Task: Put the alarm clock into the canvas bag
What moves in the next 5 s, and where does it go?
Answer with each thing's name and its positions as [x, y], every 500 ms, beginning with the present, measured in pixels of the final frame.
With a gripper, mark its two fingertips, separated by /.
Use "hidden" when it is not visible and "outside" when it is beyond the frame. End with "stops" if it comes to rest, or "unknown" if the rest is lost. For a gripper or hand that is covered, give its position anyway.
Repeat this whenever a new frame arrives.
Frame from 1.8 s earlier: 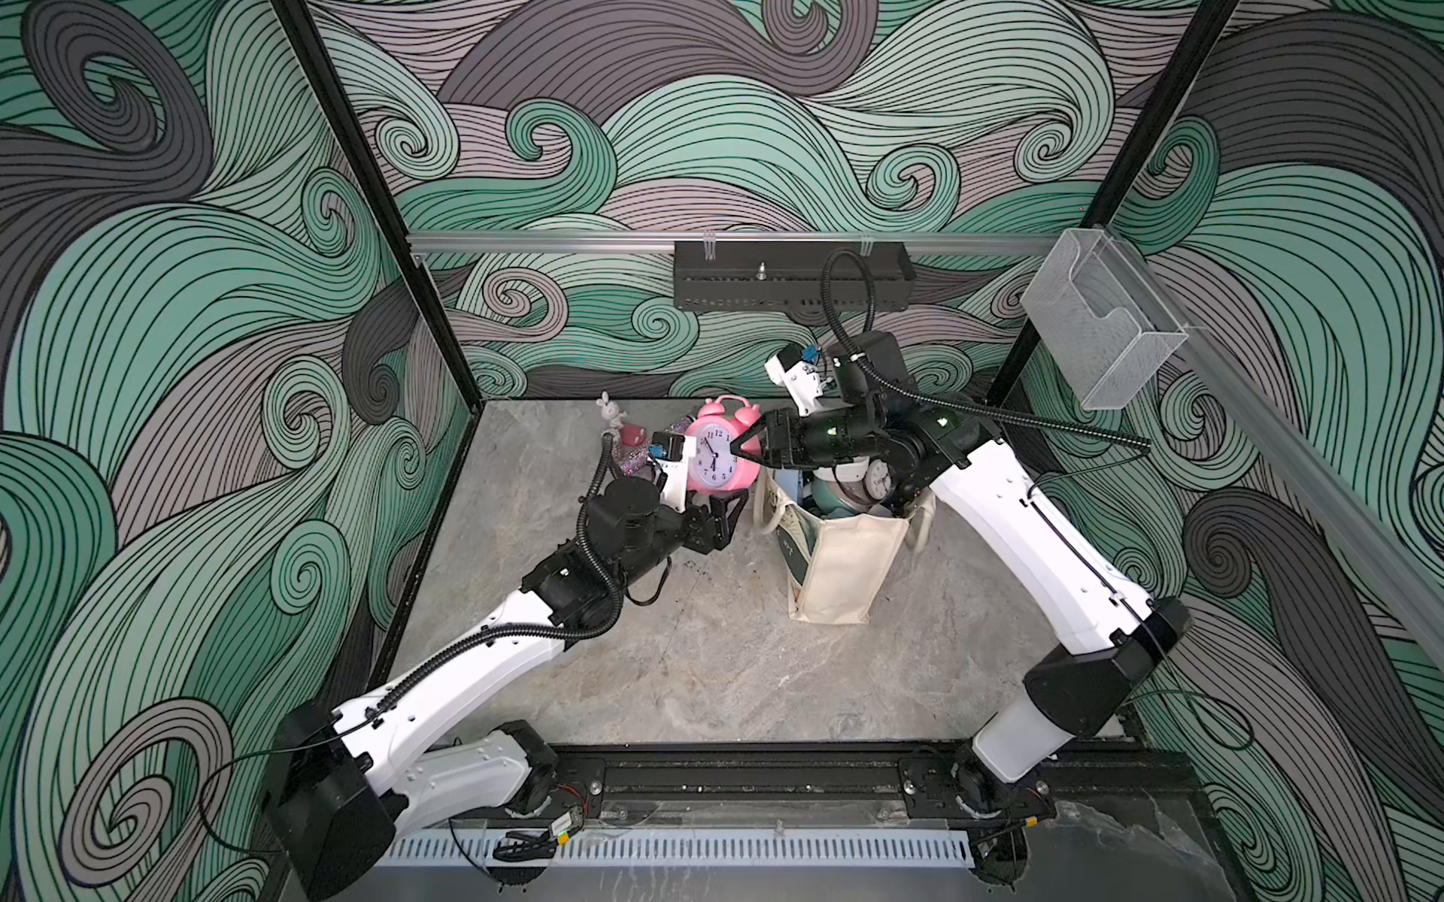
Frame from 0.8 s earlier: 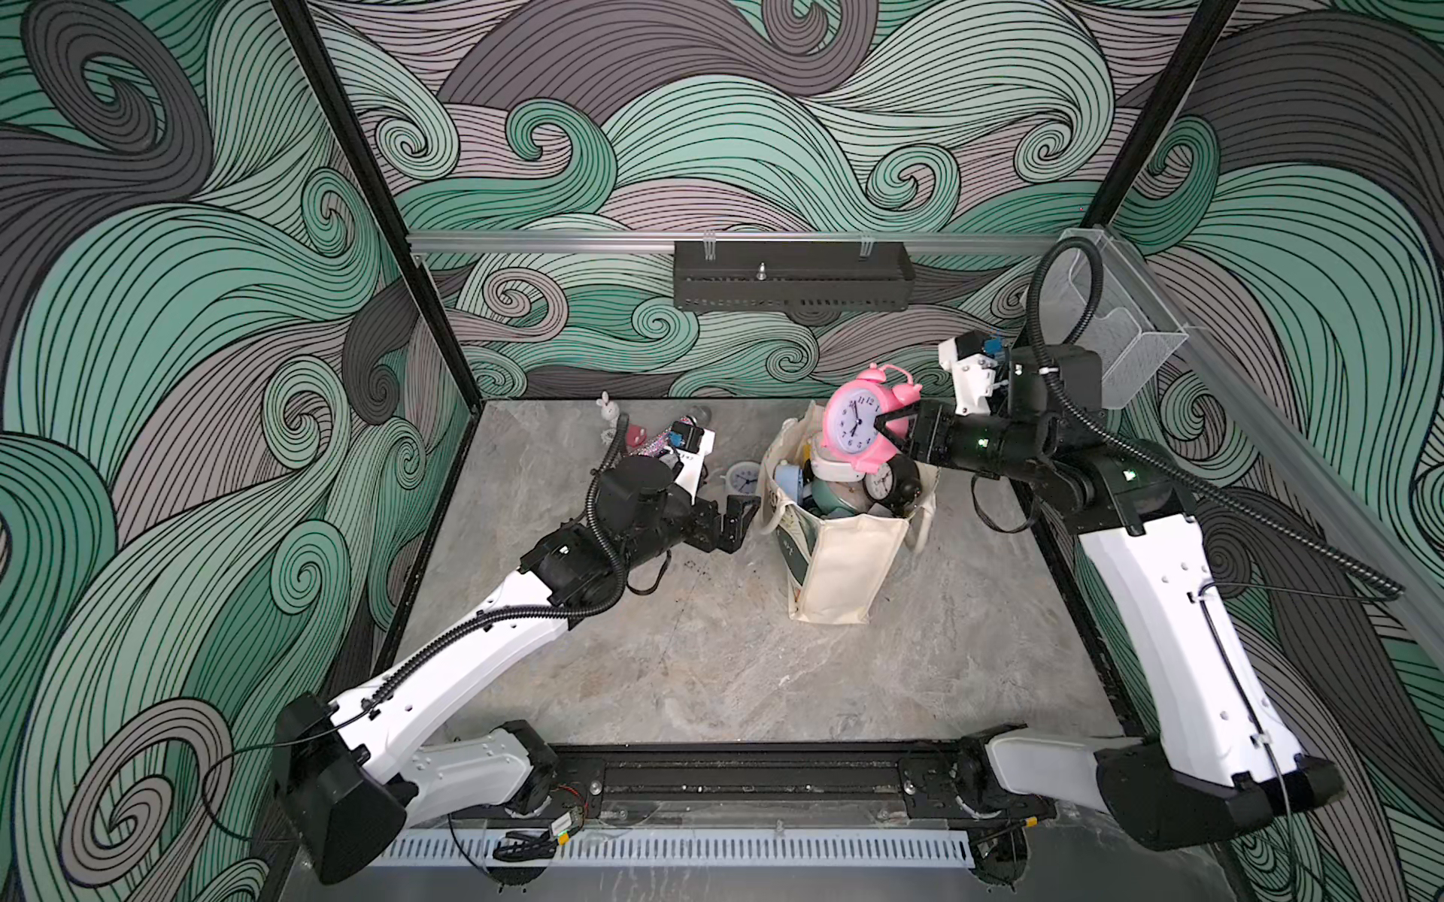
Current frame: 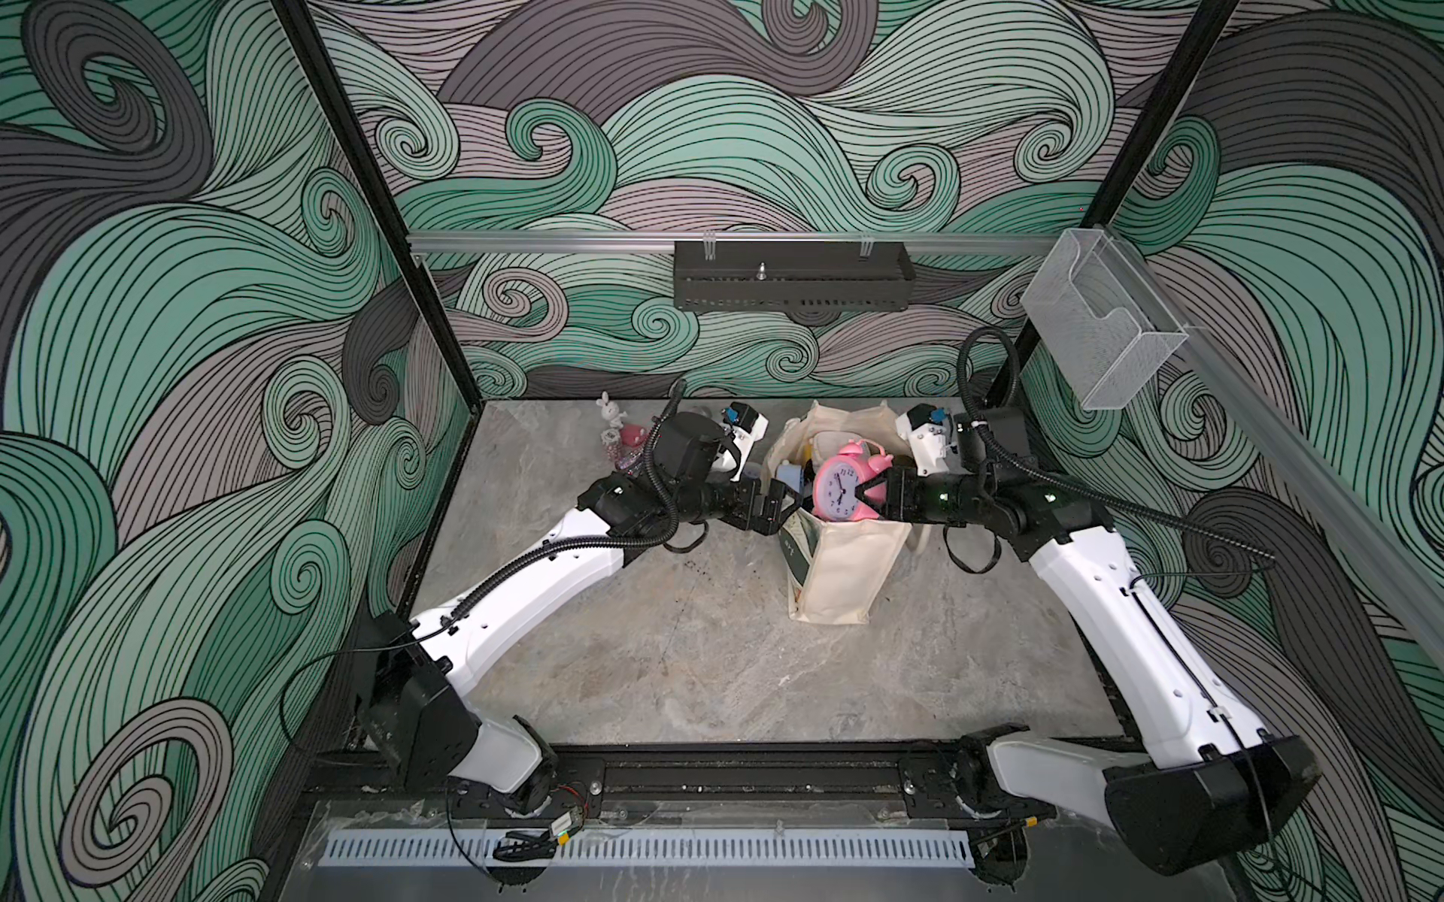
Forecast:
robot's left gripper: [751, 483]/[801, 501] [743, 479]/[796, 494] [736, 464]/[791, 477] [768, 464]/[778, 466] [782, 471]/[783, 472] [783, 484]/[786, 484] [753, 458]/[807, 472] [665, 442]/[720, 446] [648, 468]/[697, 470] stops
robot's right gripper: [857, 494]/[876, 495] [856, 494]/[896, 498] [895, 451]/[956, 466] [918, 482]/[920, 482] [926, 485]/[928, 486] [925, 489]/[932, 493] [908, 474]/[951, 500] [913, 463]/[965, 493] [851, 466]/[910, 468] [805, 505]/[861, 492] [803, 506]/[859, 492]

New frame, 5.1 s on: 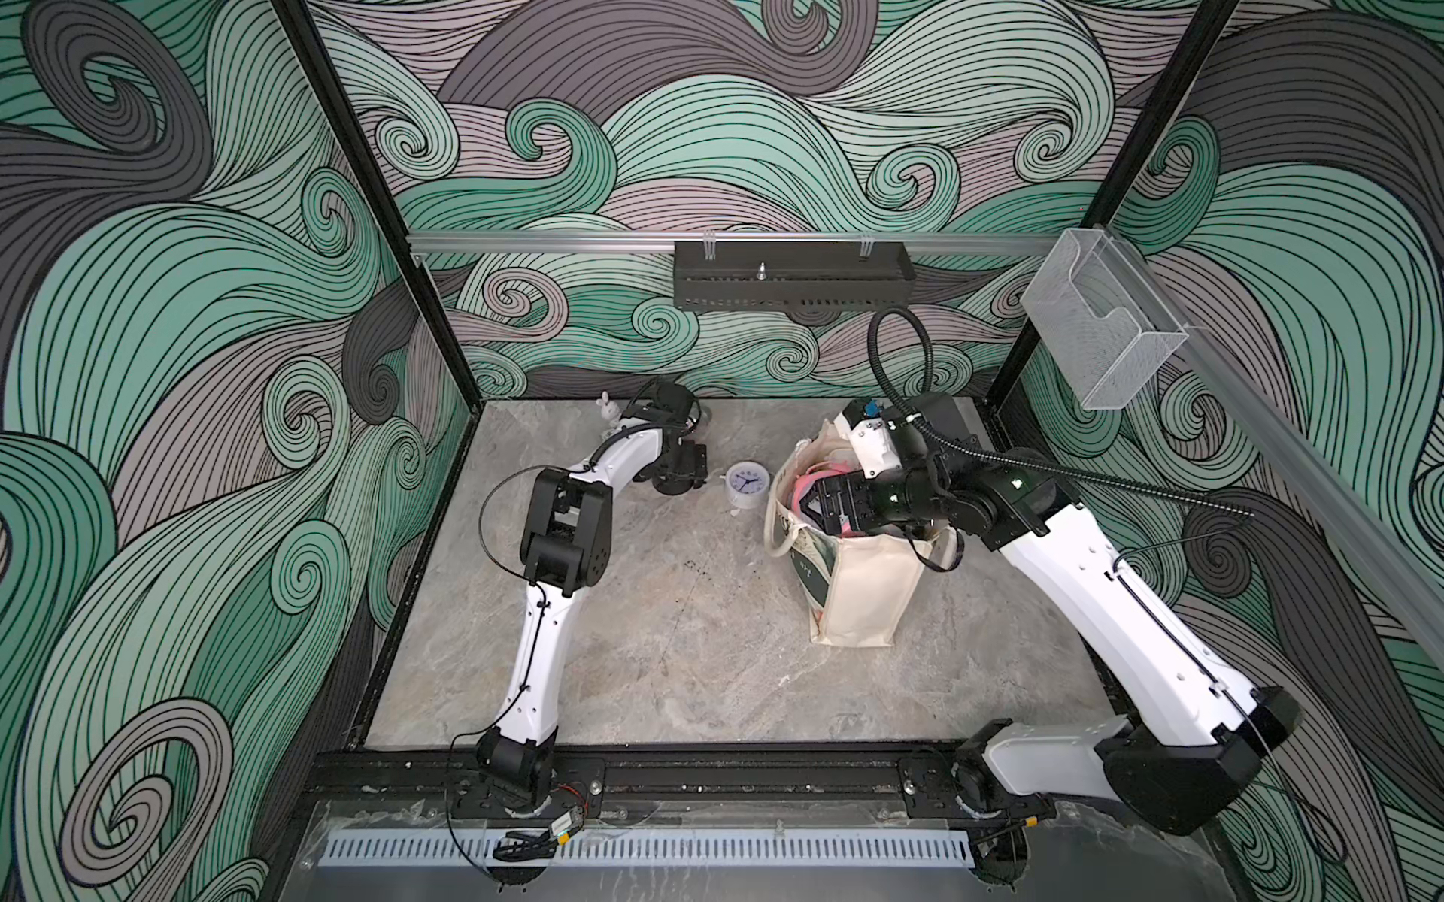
black alarm clock: [675, 474] [677, 469] [682, 469] [710, 480] [737, 488] [740, 489] [767, 480] [878, 446] [898, 461] stops
robot's left gripper: [651, 474]/[697, 472] [653, 469]/[693, 465] [647, 479]/[689, 464] [687, 488]/[725, 482] [714, 493]/[753, 494] [718, 495]/[757, 496] [718, 495]/[758, 497] [677, 496]/[730, 505] [675, 513]/[728, 521] stops
robot's right gripper: [803, 506]/[858, 493] [803, 506]/[858, 493] [815, 489]/[873, 477] [787, 481]/[838, 477] [778, 477]/[808, 476] [776, 481]/[788, 481] [778, 478]/[781, 478] [938, 440]/[942, 441] [921, 454]/[925, 456] [919, 472]/[934, 478] [907, 471]/[941, 482]

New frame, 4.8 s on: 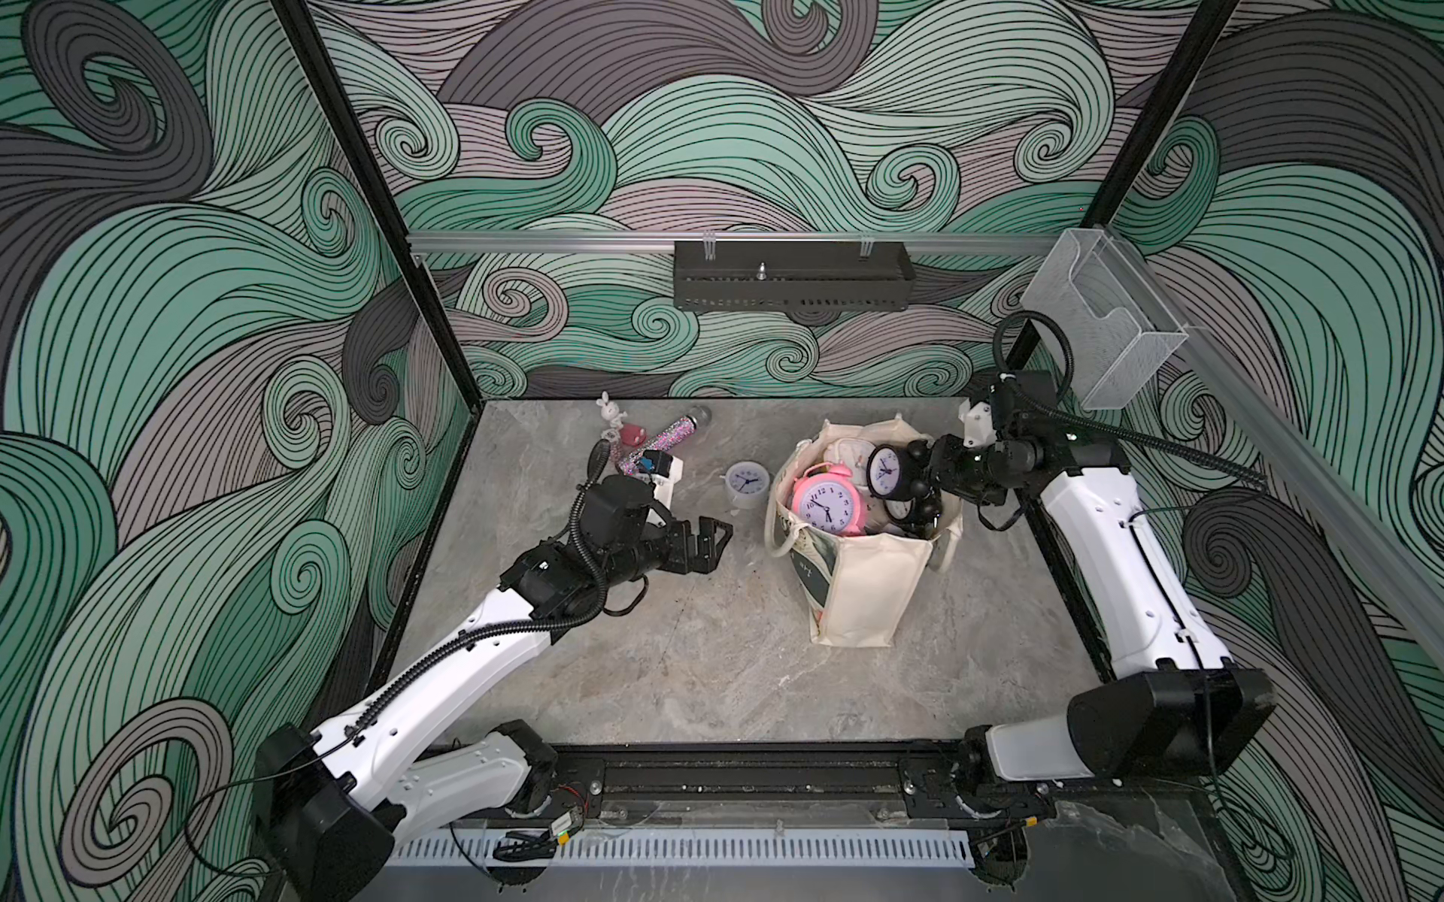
black alarm clock: [898, 471] [895, 469] [891, 467] [882, 456] [884, 469] [888, 480] [892, 490] stops
robot's left gripper: [678, 522]/[731, 529] [679, 523]/[731, 530] [679, 526]/[732, 532] [679, 527]/[732, 533] [678, 527]/[731, 533] [678, 525]/[732, 529] [683, 515]/[736, 514] [700, 487]/[746, 497] [717, 479]/[748, 510] [735, 458]/[761, 491] [742, 466]/[763, 501]
robot's right gripper: [916, 472]/[942, 483] [893, 465]/[921, 474] [907, 468]/[916, 471] [905, 457]/[909, 459] [907, 470]/[916, 475] [906, 464]/[953, 481] [889, 456]/[947, 472] [867, 474]/[924, 484] [857, 485]/[912, 493] [852, 494]/[906, 501] [845, 499]/[897, 505]

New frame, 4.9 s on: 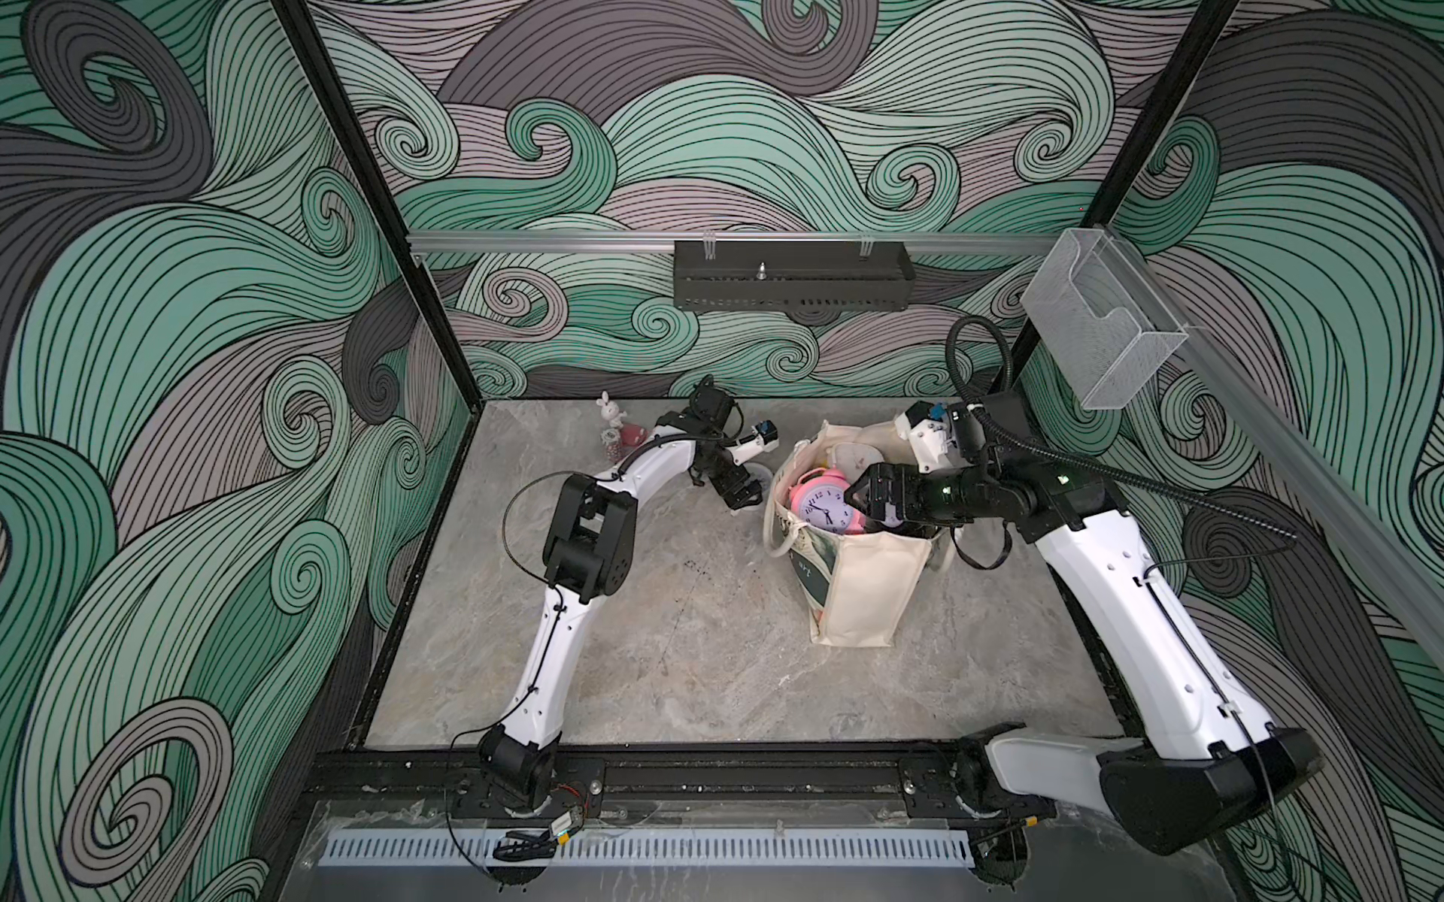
white alarm clock: [751, 483] [753, 483] [742, 481] [721, 481] [730, 494] [738, 507] [740, 507] [759, 499] [840, 472] [884, 499] [882, 517]
robot's left gripper: [740, 467]/[761, 502] [743, 469]/[764, 503] [741, 473]/[762, 502] [673, 475]/[707, 497] [624, 479]/[671, 485] [721, 496]/[753, 532] [728, 496]/[761, 538] [726, 493]/[759, 534] [716, 499]/[760, 537] stops
robot's right gripper: [846, 498]/[899, 504] [843, 502]/[895, 509] [844, 499]/[898, 505] [800, 449]/[851, 450] [776, 453]/[825, 453] [759, 476]/[796, 476] [762, 477]/[777, 479] [770, 478]/[774, 478] [883, 437]/[886, 438] [912, 468]/[916, 469] [911, 496]/[914, 497]

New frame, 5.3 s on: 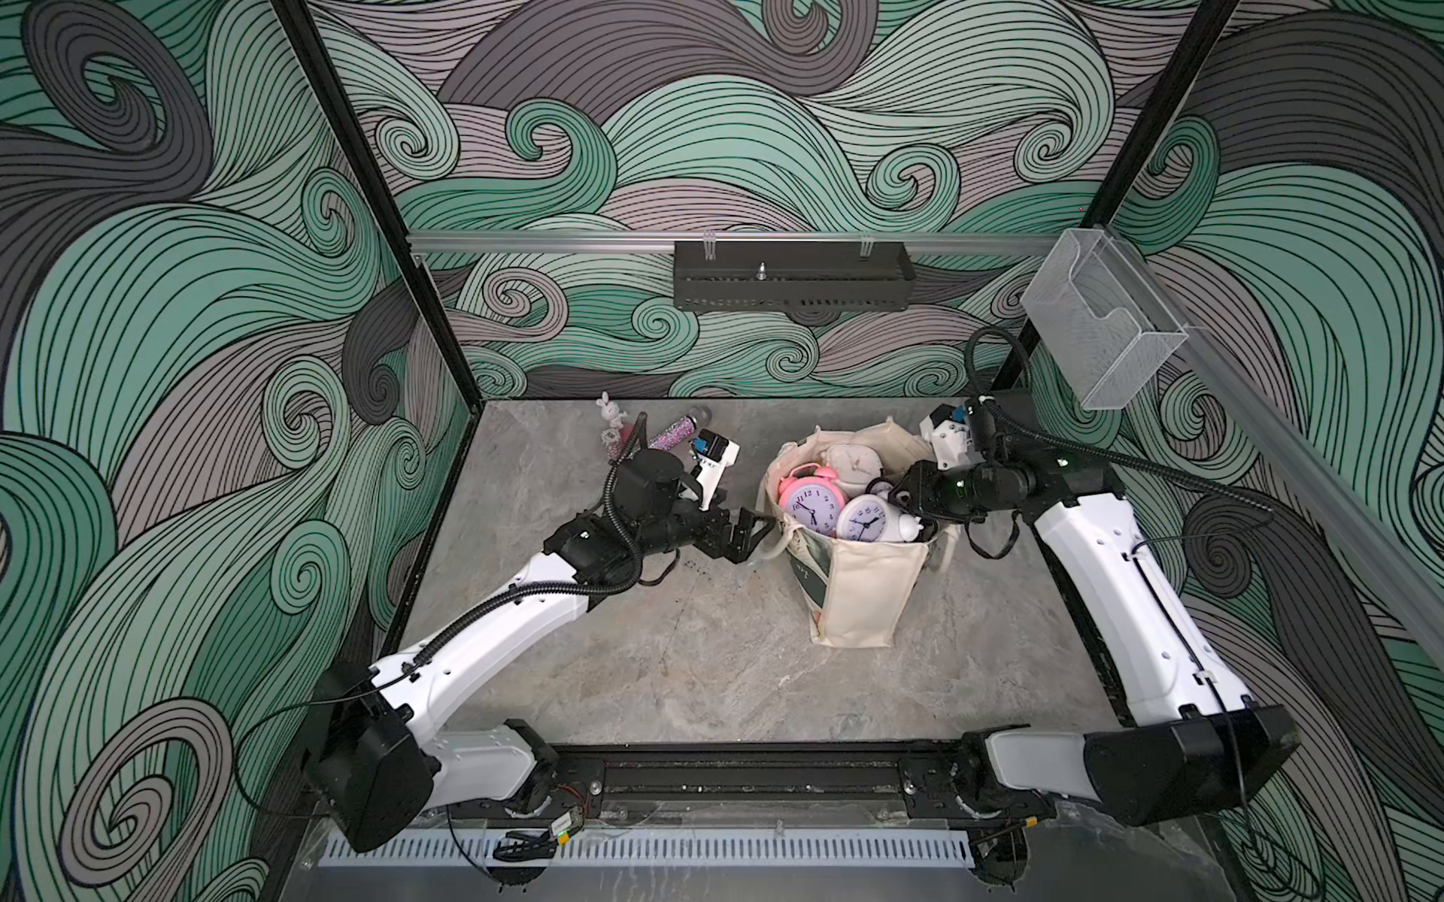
pink alarm clock: [812, 501] [814, 500] [811, 499] [787, 496] [729, 489] [698, 490] [704, 498] stops
black alarm clock: [900, 501] [903, 500] [904, 497] [879, 492] [813, 480] [773, 477] stops
white alarm clock: [875, 521] [877, 520] [875, 518] [852, 515] [801, 512] [770, 514] [773, 523] stops
cream canvas bag: [857, 530] [857, 530] [856, 530] [832, 525] [773, 514] [740, 512] [744, 520] stops
robot's left gripper: [728, 495]/[774, 521] [738, 473]/[790, 488] [744, 477]/[784, 485] [776, 472]/[778, 472] [707, 469]/[709, 469] [656, 458]/[658, 458] [669, 469]/[671, 469] [663, 462]/[684, 457] [623, 422]/[675, 406] [539, 522]/[597, 501] [507, 526]/[562, 514]
robot's right gripper: [889, 498]/[909, 503] [910, 465]/[968, 478] [943, 491]/[969, 501] [927, 485]/[929, 486] [873, 480]/[875, 481] [812, 465]/[813, 466] [816, 478]/[818, 478] [813, 465]/[835, 473] [860, 431]/[911, 454] [902, 496]/[956, 518] [906, 510]/[962, 527]

